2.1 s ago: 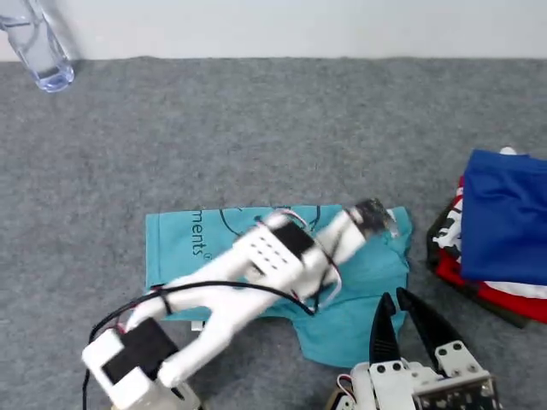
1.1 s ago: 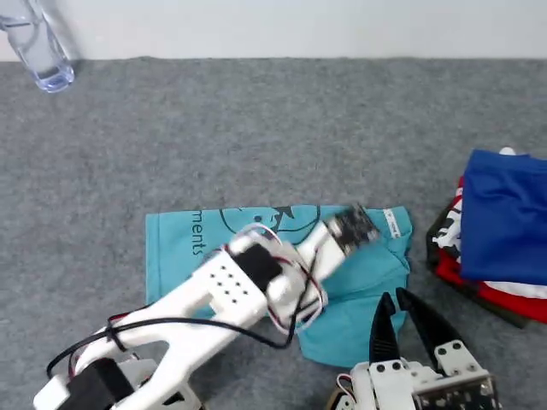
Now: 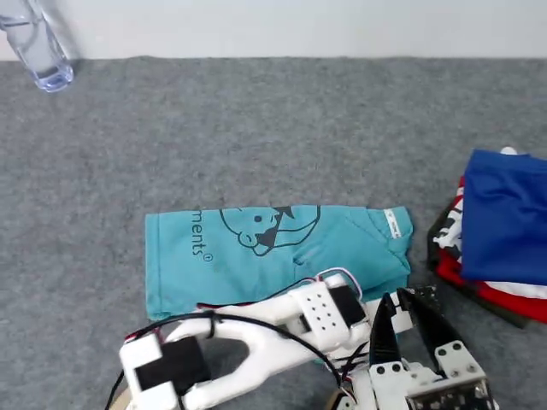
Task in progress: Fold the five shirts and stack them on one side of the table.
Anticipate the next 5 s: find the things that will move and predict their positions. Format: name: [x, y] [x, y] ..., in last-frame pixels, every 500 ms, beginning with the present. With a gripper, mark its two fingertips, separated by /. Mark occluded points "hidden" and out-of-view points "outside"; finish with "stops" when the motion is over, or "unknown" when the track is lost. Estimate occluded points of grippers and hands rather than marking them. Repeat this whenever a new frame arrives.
teal printed T-shirt: [285, 269] [285, 269] [283, 265] [279, 260] stops
left gripper: [335, 363]/[327, 340] [340, 352]/[338, 346] [342, 323]/[339, 317] [339, 287]/[332, 280] [331, 284]/[319, 273] [323, 281]/[306, 267] [304, 274]/[283, 259] [277, 263]/[254, 251] [236, 265]/[209, 257] [185, 283]/[155, 279] [181, 288]/[152, 282]

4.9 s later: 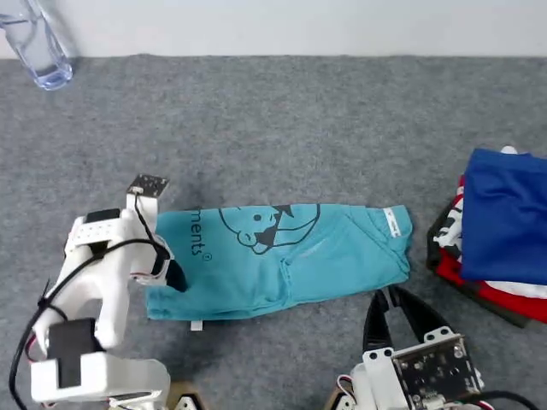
teal printed T-shirt: [277, 259] [272, 258] [235, 255] [256, 255] [278, 256] [295, 258] stops
left gripper: [185, 290]/[150, 284] [168, 279]/[160, 278] [115, 261]/[109, 260] [187, 252]/[180, 250] [262, 255]/[256, 251] [322, 259]/[313, 252] [316, 257]/[298, 245] [313, 256]/[307, 251] [343, 244]/[334, 238] [333, 244]/[315, 234] [298, 248]/[277, 239]

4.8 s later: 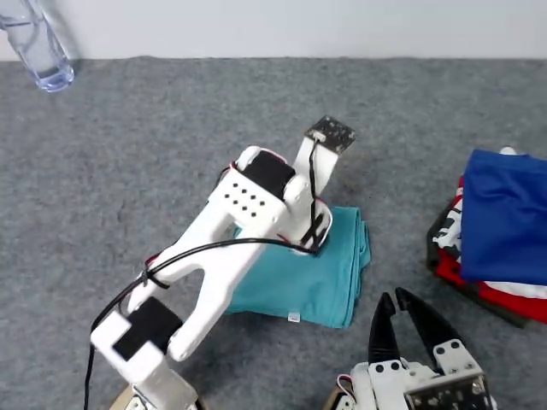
teal printed T-shirt: [294, 262] [294, 262] [294, 262] [294, 262] [294, 262] [294, 262] [295, 259] [309, 256] [326, 230] [331, 223] [331, 223]
left gripper: [319, 246]/[297, 236] [267, 251]/[246, 243] [215, 257]/[195, 251] [170, 261]/[152, 257] [153, 261]/[137, 258] stops
right gripper: [385, 292]/[397, 288] [379, 280]/[392, 276] [373, 268]/[387, 263] [364, 255]/[381, 250] [349, 234]/[374, 232] [323, 241]/[355, 237] [332, 245]/[348, 243] [347, 228]/[355, 224] [357, 209]/[360, 202] [356, 200]/[369, 187] [361, 202]/[383, 200]

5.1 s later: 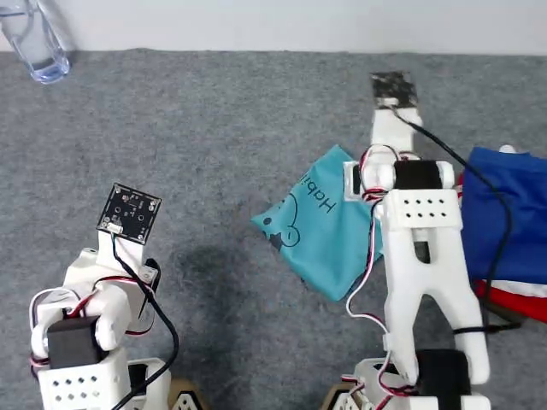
teal printed T-shirt: [331, 223] [331, 223] [331, 223] [330, 221] [362, 202] [447, 175] [508, 181] [515, 193] [516, 196] stops
right gripper: [362, 203]/[386, 203] [349, 218]/[374, 231] [340, 221]/[368, 238] [345, 224]/[361, 232] [373, 214]/[380, 216] [444, 194]/[451, 194] [509, 198]/[516, 198] [527, 209]/[534, 209] [528, 211]/[542, 212] [485, 228]/[503, 228] [475, 241]/[492, 242]

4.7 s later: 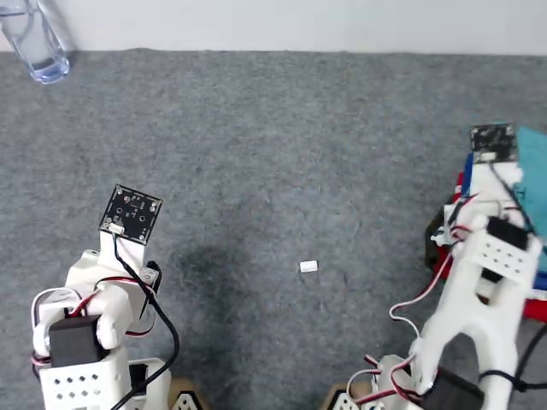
teal printed T-shirt: [515, 196] [511, 199] [507, 201] [505, 203] stops
left gripper: [153, 263]/[137, 260] [153, 263]/[137, 260] [153, 263]/[137, 260] [153, 263]/[137, 260] [145, 254]/[126, 252] [132, 236]/[110, 238] [146, 235]/[126, 236] [174, 249]/[157, 248] [181, 266]/[166, 265] [185, 279]/[174, 278] [185, 279]/[174, 278]
right gripper: [464, 237]/[483, 237] [482, 245]/[498, 245] [500, 252]/[513, 253] [517, 259]/[527, 260] [512, 266]/[522, 267] [460, 278]/[471, 279] [402, 282]/[414, 283] [389, 283]/[400, 284] [388, 293]/[399, 294] [386, 301]/[397, 302] [386, 301]/[397, 302]

